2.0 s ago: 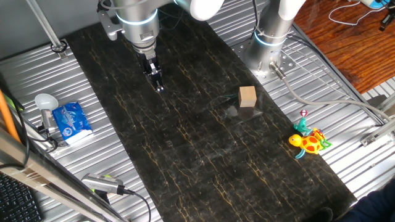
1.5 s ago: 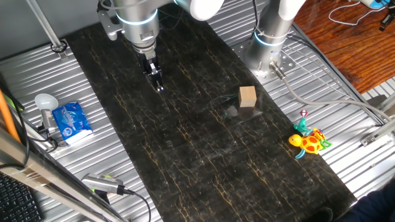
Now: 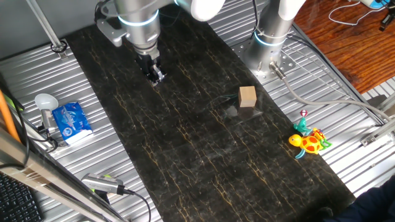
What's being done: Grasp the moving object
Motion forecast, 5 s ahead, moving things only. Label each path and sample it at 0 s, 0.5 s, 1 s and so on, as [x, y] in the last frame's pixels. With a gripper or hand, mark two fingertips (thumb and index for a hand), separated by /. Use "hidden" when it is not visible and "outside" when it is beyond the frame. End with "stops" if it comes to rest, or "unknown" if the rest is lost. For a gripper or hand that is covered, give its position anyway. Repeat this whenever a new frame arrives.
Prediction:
yellow toy octopus with pink hat: hidden hidden hidden hidden hidden [262, 204] [260, 200] [254, 199] [253, 198] stops
hand on the left: outside outside outside [285, 220]/[282, 216] [275, 213]/[270, 202] [267, 207]/[260, 191] [265, 205]/[257, 188] [259, 204]/[249, 187] [258, 204]/[247, 187] stops
hand on the right: outside outside outside [286, 220]/[285, 217] [274, 207]/[273, 204] [265, 197]/[264, 194] [264, 194]/[261, 192] [258, 192]/[256, 191] [257, 192]/[255, 190] stops
gripper: [154, 84]/[153, 84] [154, 90]/[154, 90] [156, 102]/[156, 102] [160, 107]/[160, 107] [164, 111]/[164, 111] [163, 109]/[163, 109] [163, 109]/[163, 109] [163, 109]/[163, 109] [163, 109]/[163, 109] [163, 108]/[163, 108] [163, 105]/[163, 105]

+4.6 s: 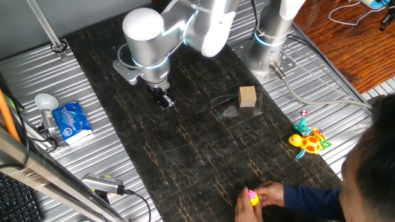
gripper: [163, 108]/[163, 108] [163, 104]/[163, 104] [163, 99]/[163, 99] [163, 98]/[163, 98] [163, 98]/[163, 98] [163, 98]/[163, 98] [163, 98]/[163, 98] [163, 99]/[163, 99] [160, 93]/[160, 93] stops

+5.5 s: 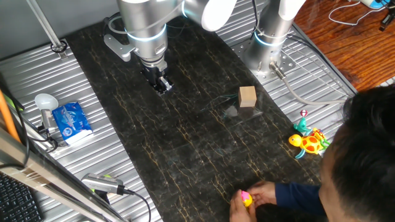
yellow toy octopus with pink hat: [246, 199] [246, 199] [239, 191] [230, 182] [210, 160] [173, 118] [164, 112] [164, 112] stops
hand on the left: [251, 204]/[239, 190] [251, 204]/[239, 190] [245, 197]/[232, 183] [237, 188]/[222, 173] [217, 166]/[202, 152] [179, 123]/[166, 111] [172, 121]/[149, 113] outside outside outside outside
hand on the right: [249, 192]/[248, 191] [249, 192]/[248, 191] [242, 185]/[240, 183] [233, 175]/[231, 173] [232, 167]/[230, 167] [243, 164]/[240, 170] [260, 172]/[257, 179] outside outside outside outside
gripper: [160, 93]/[160, 93] [160, 93]/[160, 93] [160, 93]/[160, 93] [160, 93]/[160, 93] [160, 93]/[160, 93] [160, 93]/[160, 93] [160, 93]/[160, 93] [161, 96]/[160, 95] [167, 105]/[159, 99] [173, 113]/[156, 100] [168, 113]/[153, 102]

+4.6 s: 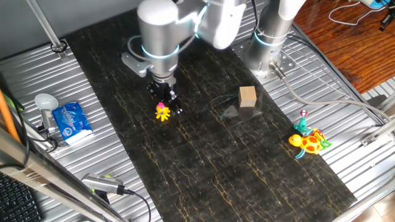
yellow toy octopus with pink hat: [162, 112] [161, 112] [159, 112] [160, 114] [160, 114] [159, 115] [159, 115] [159, 115] [159, 115] [157, 114] [155, 106]
gripper: [173, 114]/[155, 100] [167, 113]/[152, 102] [167, 112]/[152, 102] [165, 112]/[155, 105] [163, 111]/[157, 107] [162, 110]/[157, 106] [162, 110]/[157, 106] [162, 110]/[157, 106] [162, 110]/[157, 106] [158, 109]/[155, 106] [156, 97]/[152, 94]

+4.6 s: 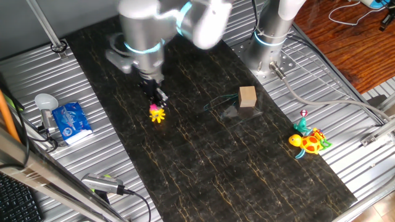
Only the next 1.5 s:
yellow toy octopus with pink hat: [157, 113] [154, 104] stops
gripper: [157, 106]/[153, 103] [155, 97]/[151, 94] stops

